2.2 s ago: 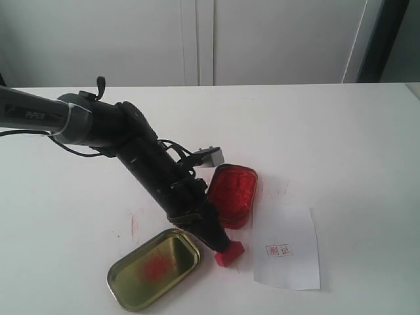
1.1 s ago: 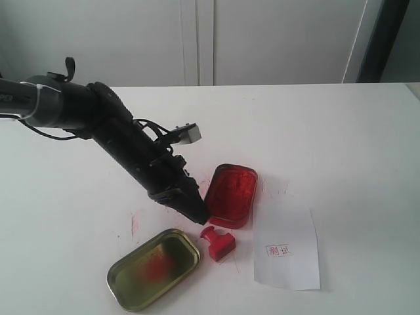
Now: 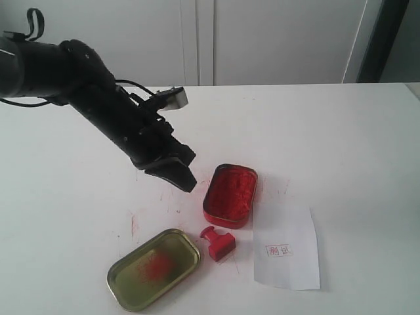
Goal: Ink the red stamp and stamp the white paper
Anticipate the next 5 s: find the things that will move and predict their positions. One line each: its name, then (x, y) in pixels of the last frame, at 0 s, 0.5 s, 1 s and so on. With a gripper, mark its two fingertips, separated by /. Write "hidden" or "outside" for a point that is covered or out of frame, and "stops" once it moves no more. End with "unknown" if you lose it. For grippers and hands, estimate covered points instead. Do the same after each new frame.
robot's left gripper: (190, 189)/(192, 190) (168, 196)/(170, 196) (158, 190)/(160, 191) (107, 176)/(109, 176) (60, 172)/(62, 172) (36, 183)/(39, 183) (2, 184)/(5, 184) outside outside outside outside

